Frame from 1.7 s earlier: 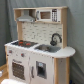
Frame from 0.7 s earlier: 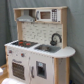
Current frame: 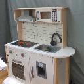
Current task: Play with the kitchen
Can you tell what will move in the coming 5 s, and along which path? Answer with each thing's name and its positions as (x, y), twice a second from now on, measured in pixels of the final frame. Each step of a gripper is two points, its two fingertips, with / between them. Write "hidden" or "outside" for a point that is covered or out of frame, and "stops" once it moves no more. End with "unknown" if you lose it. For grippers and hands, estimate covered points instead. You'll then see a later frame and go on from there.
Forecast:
gripper: (4, 58)/(8, 62) (5, 54)/(10, 58) (6, 51)/(11, 54) (7, 48)/(12, 50) (9, 45)/(14, 47) (9, 41)/(15, 42) (10, 35)/(16, 37) (12, 31)/(18, 33) (15, 28)/(21, 29) (18, 25)/(24, 26) (22, 22)/(28, 23)

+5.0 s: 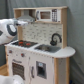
gripper: (22, 22)/(28, 23) (26, 20)/(31, 21) (28, 18)/(34, 18) (32, 17)/(38, 18) (34, 17)/(40, 17) (36, 17)/(42, 18) (35, 17)/(41, 18) (32, 16)/(38, 17) (30, 16)/(36, 18) (29, 17)/(35, 19) (29, 18)/(34, 21)

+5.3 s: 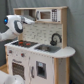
gripper: (28, 20)/(34, 22) (28, 21)/(33, 25) (27, 23)/(32, 27) (26, 24)/(30, 29) (26, 25)/(29, 31) (26, 26)/(28, 33) (26, 26)/(28, 33) (27, 26)/(28, 33) (29, 26)/(29, 33) (34, 28)/(33, 35) (37, 32)/(34, 39)

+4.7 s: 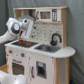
gripper: (36, 29)/(34, 37) (37, 34)/(34, 41) (38, 38)/(33, 44) (40, 41)/(34, 46) (42, 42)/(35, 46) (43, 44)/(36, 47) (45, 46)/(38, 49) (45, 48)/(38, 50) (44, 46)/(37, 48) (43, 41)/(35, 44) (41, 36)/(34, 39)

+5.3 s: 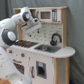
gripper: (38, 33)/(31, 36) (33, 32)/(27, 36) (30, 31)/(24, 36) (28, 31)/(22, 36) (25, 30)/(20, 36) (22, 28)/(18, 35) (19, 27)/(16, 34) (15, 27)/(13, 34) (12, 29)/(12, 36) (10, 30)/(11, 36) (8, 31)/(9, 37)

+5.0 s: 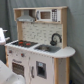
gripper: (8, 31)/(9, 37) (5, 33)/(8, 38) (2, 35)/(6, 40) (2, 38)/(6, 43) (3, 41)/(8, 46) (4, 43)/(9, 47) (4, 45)/(9, 49) (4, 47)/(9, 52) (5, 49)/(10, 55) (7, 49)/(12, 55) (8, 50)/(13, 56)

